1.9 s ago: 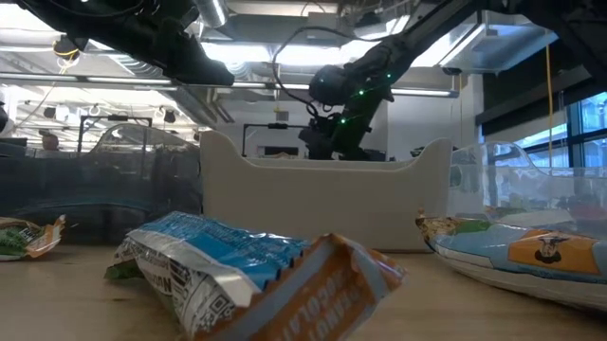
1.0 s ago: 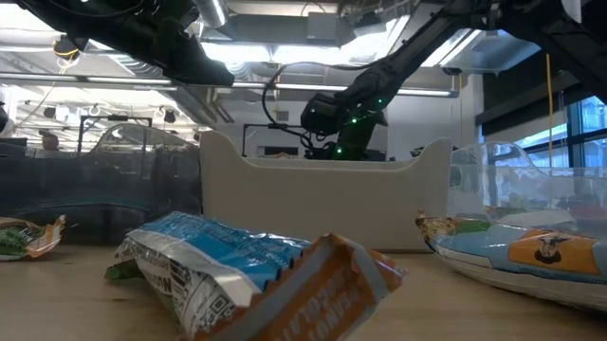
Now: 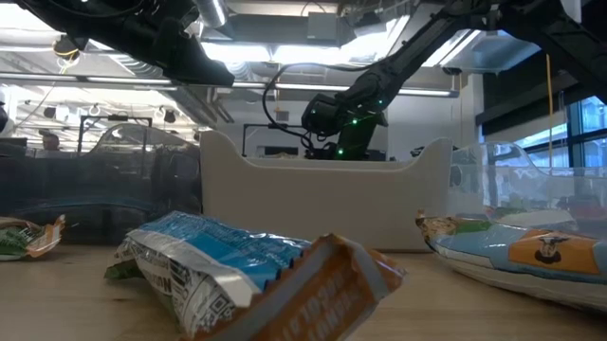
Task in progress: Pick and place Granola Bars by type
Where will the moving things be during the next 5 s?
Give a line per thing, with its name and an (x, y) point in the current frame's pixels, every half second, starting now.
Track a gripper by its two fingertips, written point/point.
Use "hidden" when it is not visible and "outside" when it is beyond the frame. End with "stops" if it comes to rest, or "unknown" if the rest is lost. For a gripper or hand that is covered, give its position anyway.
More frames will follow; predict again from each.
robot's right gripper: (323, 221)/(328, 221) (325, 220)/(329, 220) (295, 190)/(310, 194) (293, 193)/(314, 196) (292, 202)/(313, 205) (295, 211)/(311, 212) (299, 218)/(312, 218) (302, 219)/(311, 218) (302, 204)/(311, 204) (312, 157)/(317, 159) (344, 100)/(341, 111)

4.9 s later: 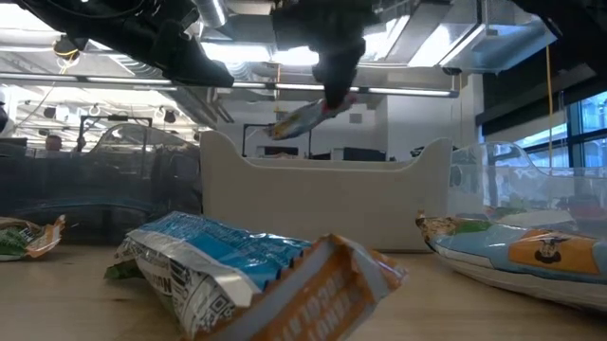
light blue granola bar with red end: (309, 117) (300, 141) (317, 157) hidden hidden hidden hidden hidden hidden hidden hidden
robot's right gripper: (335, 107)/(334, 115) (330, 136)/(324, 144) (332, 154)/(329, 160) (329, 131)/(323, 137) (320, 129)/(313, 126) (307, 151)/(300, 152) (305, 189)/(316, 191) (315, 209)/(331, 207) (312, 210)/(331, 210) (300, 208)/(320, 209) (299, 208)/(315, 209)

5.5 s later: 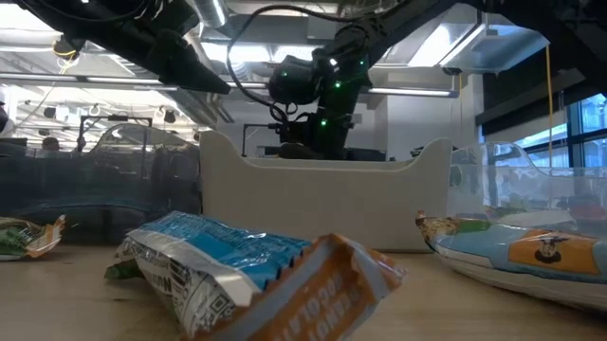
blue granola bar: hidden hidden hidden hidden hidden (367, 127) (486, 107) (548, 163) (541, 200) (528, 214) (524, 214)
robot's right gripper: (302, 206)/(317, 202) (311, 206)/(329, 207) (305, 214)/(327, 215) (310, 229)/(322, 228) (305, 193)/(311, 193) (350, 140)/(353, 139) (457, 130)/(455, 129) (513, 181)/(505, 178) (512, 204)/(501, 200) (509, 204)/(487, 196) (490, 111)/(472, 116)

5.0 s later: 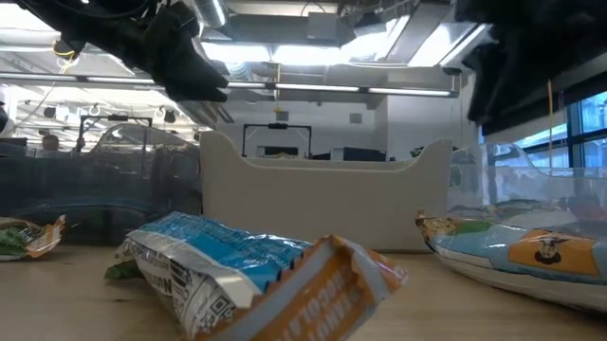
purple granola bar: hidden hidden hidden hidden hidden (173, 152) (164, 104) (134, 95) (104, 165) (97, 188) hidden
robot's left gripper: (226, 99)/(226, 86) (216, 121)/(214, 116) (177, 177)/(162, 178) (161, 215)/(145, 216) (154, 215)/(148, 217) (159, 165)/(156, 165) (160, 112)/(158, 109) (126, 110)/(120, 107) (95, 179)/(87, 180) (91, 195)/(80, 197) (97, 193)/(75, 199)
robot's right gripper: (492, 116)/(474, 120) (465, 90)/(451, 97) (459, 92)/(447, 100) (460, 92)/(448, 101) (460, 93)/(448, 101) stops

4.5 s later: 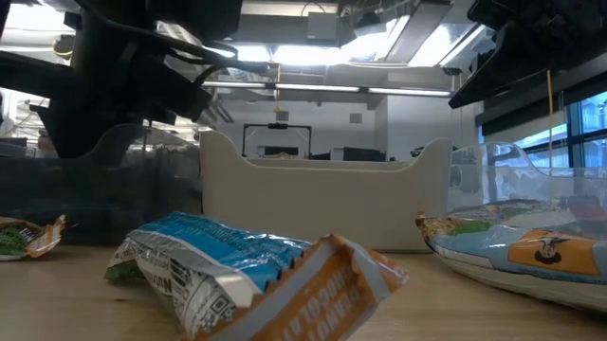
robot's left gripper: (91, 195)/(80, 197) (99, 193)/(75, 199) (102, 161)/(77, 163) (131, 102)/(115, 78) (96, 39)/outside (52, 70)/(3, 25) outside outside outside outside outside

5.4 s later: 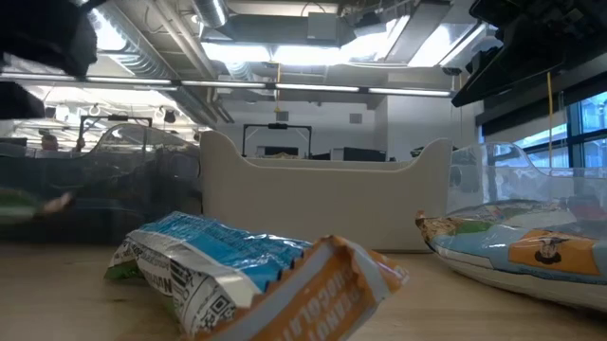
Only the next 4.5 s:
green and orange granola bar: (21, 206) (90, 19) (228, 15) (320, 20) (347, 23) (350, 24) (360, 28) (430, 62) (517, 127) (545, 155)
robot's left gripper: outside (142, 22)/(137, 8) outside (350, 17)/(354, 11) (371, 3)/outside (371, 3)/outside (368, 8)/outside (329, 38)/(333, 16) (246, 38)/outside (90, 89)/(44, 45)
robot's right gripper: (471, 93)/(455, 104) (458, 70)/(445, 87) (429, 2)/(405, 28) outside outside outside outside (423, 21)/(412, 35) (514, 123)/(505, 133) (527, 140)/(520, 148)

